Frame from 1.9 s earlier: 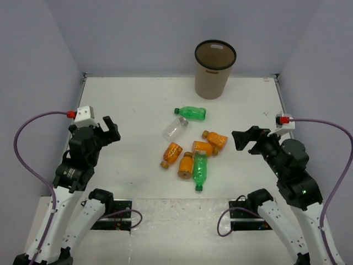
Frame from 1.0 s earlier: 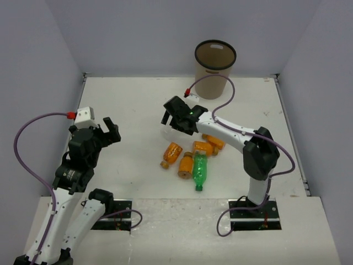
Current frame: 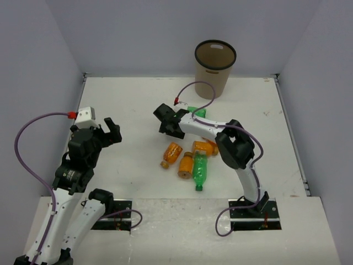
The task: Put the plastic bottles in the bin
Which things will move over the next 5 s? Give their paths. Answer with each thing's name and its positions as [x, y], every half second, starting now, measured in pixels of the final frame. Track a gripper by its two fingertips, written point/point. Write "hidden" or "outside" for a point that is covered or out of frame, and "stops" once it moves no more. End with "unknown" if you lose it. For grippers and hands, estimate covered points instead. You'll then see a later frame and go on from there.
green plastic bottle: [191, 113] hidden [191, 113] [191, 113] [191, 113] [191, 113] [186, 108] [191, 73] [214, 38] [213, 62] [213, 62]
robot's left gripper: [97, 130]/[118, 126] [98, 129]/[119, 125] [100, 129]/[121, 126] [102, 129]/[123, 126] [103, 129]/[124, 126] stops
robot's right gripper: [166, 131]/[179, 135] [161, 90]/[176, 90] [206, 45]/[221, 46] [206, 49]/[226, 47] [183, 89]/[197, 73] [190, 117]/[199, 103] [191, 116]/[193, 113] [184, 71]/[192, 64] [209, 46]/[227, 41] [211, 55]/[234, 50] [213, 136]/[228, 125]

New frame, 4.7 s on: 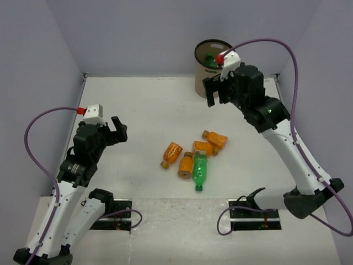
orange juice bottle: [215, 139] [215, 139] [217, 137] [220, 132] [225, 82] [222, 48] [218, 56] [218, 58] stops
orange juice bottle: [172, 155] [172, 155] [172, 155] [172, 155] [172, 155] [172, 155] [172, 155] hidden hidden [165, 145] [169, 149]
robot's left gripper: [105, 129]/[126, 126] [105, 129]/[126, 127] [106, 129]/[127, 127] [106, 129]/[127, 127] [107, 129]/[127, 127] [106, 129]/[127, 127] [115, 130]/[135, 130] [161, 151]/[179, 160] [160, 153]/[175, 159] [161, 150]/[173, 154] [169, 148]/[177, 156]
robot's right gripper: [206, 91]/[227, 82] [215, 140]/[228, 129] [214, 144]/[226, 134] [216, 140]/[224, 135] [221, 96]/[233, 92] [215, 49]/[229, 46] [220, 46]/[242, 44] [213, 111]/[230, 109] [212, 127]/[228, 121] [207, 132]/[220, 126] [177, 145]/[187, 140]

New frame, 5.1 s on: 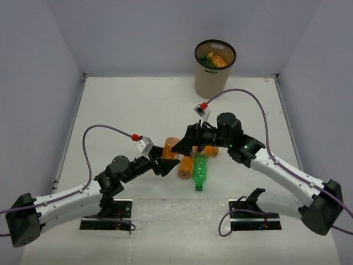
orange juice bottle: [170, 151] [172, 151] [192, 112] [216, 51] [223, 49] [221, 62] hidden hidden hidden hidden hidden
orange juice bottle: [186, 166] [186, 166] [186, 166] [186, 166] [186, 166] [186, 166] [186, 166] [185, 166] [184, 166] hidden [172, 158]
robot's left gripper: [172, 150]/[179, 159] [174, 151]/[181, 161] [162, 139]/[178, 148] [140, 140]/[161, 145] [145, 146]/[165, 152] [166, 153]/[185, 159] [177, 159]/[193, 163] [177, 166]/[188, 169] [177, 165]/[189, 168] [165, 167]/[176, 169] [172, 158]/[178, 166]
robot's right gripper: [172, 149]/[181, 142] [168, 152]/[176, 146] [176, 127]/[185, 124] [223, 28]/[235, 32] [214, 40]/[233, 44] [220, 87]/[239, 87] [217, 120]/[235, 118] [217, 120]/[234, 118] [215, 122]/[231, 119] [213, 123]/[229, 120] [177, 159]/[184, 150]

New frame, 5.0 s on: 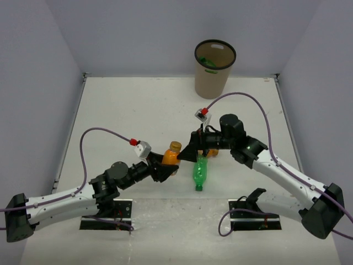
orange juice bottle: [172, 158] [175, 163] [181, 150] [212, 69] [220, 55] [218, 59] stops
green plastic bottle: [200, 171] [200, 171] [200, 171] [200, 171] [200, 171] [200, 171] hidden [196, 170] [183, 168] [178, 164] [181, 149]
robot's left gripper: [172, 158]/[178, 165] [175, 162]/[180, 172] [172, 157]/[182, 173] [148, 144]/[166, 150] [145, 152]/[164, 159] [176, 162]/[196, 169] [192, 172]/[210, 176] [190, 173]/[203, 175] [174, 168]/[186, 172] [175, 163]/[183, 173] [167, 154]/[184, 166]
robot's right gripper: [178, 157]/[185, 148] [175, 161]/[178, 154] [175, 156]/[178, 152] [215, 64]/[223, 65] [214, 37]/[233, 40] [230, 69]/[252, 73] [229, 116]/[248, 118] [228, 115]/[247, 116] [207, 126]/[221, 122] [179, 165]/[186, 155] [178, 152]/[184, 146]

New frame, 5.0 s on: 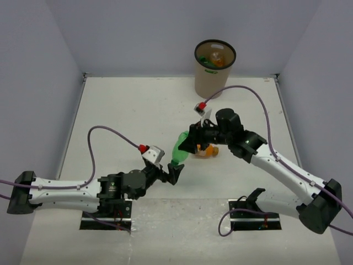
green plastic bottle: [181, 148] [230, 28] [219, 54] [219, 58] stops
orange juice bottle: [205, 149] [205, 149] [205, 149] [205, 149] [205, 149] [202, 147] [195, 139] [190, 139] [188, 138] [190, 131] [206, 78]
robot's left gripper: [165, 152]/[183, 163] [145, 154]/[167, 157] [152, 152]/[173, 156] [168, 138]/[187, 146] [199, 135]/[205, 154] [198, 145]/[199, 155] [188, 140]/[193, 150] [188, 136]/[194, 147] [187, 137]/[193, 147] [186, 132]/[195, 149] [150, 126]/[170, 130]
robot's right gripper: [180, 146]/[187, 141] [230, 22]/[244, 25] [212, 51]/[229, 53] [237, 20]/[259, 25] [230, 97]/[249, 99] [239, 109]/[259, 107] [223, 116]/[238, 114] [190, 130]/[197, 127] [190, 132]/[197, 129] [192, 130]/[197, 128] [219, 68]/[228, 69]

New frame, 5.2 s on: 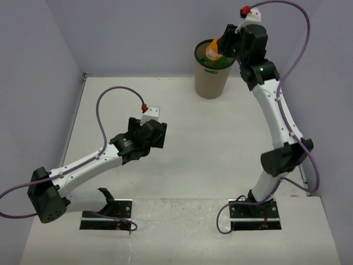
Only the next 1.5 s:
orange juice bottle: [216, 48] [206, 51] stops
robot's left gripper: [137, 133]/[158, 136] [125, 139]/[147, 144] [89, 131]/[111, 124] [93, 129]/[114, 123]
robot's right gripper: [219, 41]/[227, 42] [200, 51]/[217, 50] [216, 47]/[238, 48] [243, 110]/[265, 113]

